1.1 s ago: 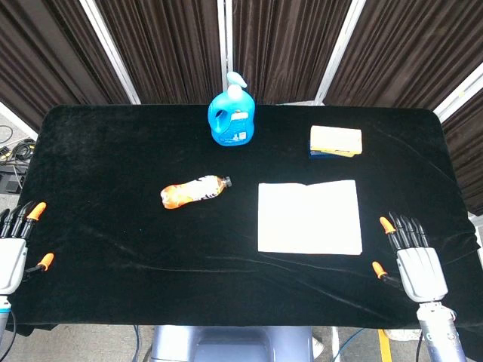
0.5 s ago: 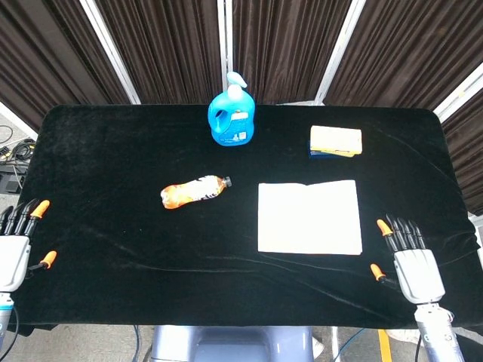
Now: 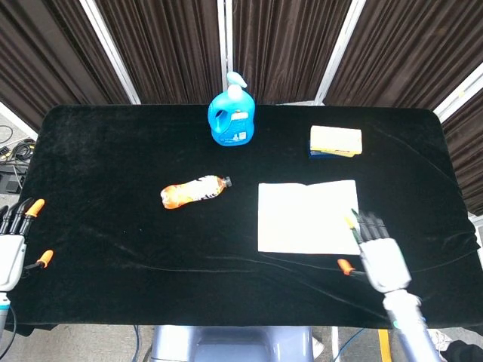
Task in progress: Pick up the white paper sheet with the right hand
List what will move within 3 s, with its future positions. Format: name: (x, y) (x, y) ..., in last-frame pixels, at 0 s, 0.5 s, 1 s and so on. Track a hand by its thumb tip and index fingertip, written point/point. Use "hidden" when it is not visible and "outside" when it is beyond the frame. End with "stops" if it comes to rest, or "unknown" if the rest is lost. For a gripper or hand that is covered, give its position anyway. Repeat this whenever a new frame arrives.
open white paper notebook: (309, 218) (309, 218) (309, 218) (309, 218) (312, 212) (321, 200) (326, 195)
left robot hand: (50, 252)/(41, 201) (45, 250)/(34, 199) (40, 248)/(27, 197) (38, 247)/(24, 196) (39, 247)/(26, 196) (41, 247)/(28, 196) (42, 247)/(29, 197)
right robot hand: (340, 261)/(346, 218) (285, 259)/(286, 217) (269, 257)/(269, 217) (271, 253)/(274, 214) (277, 245)/(280, 209) (290, 229)/(296, 197) (300, 222)/(311, 190)

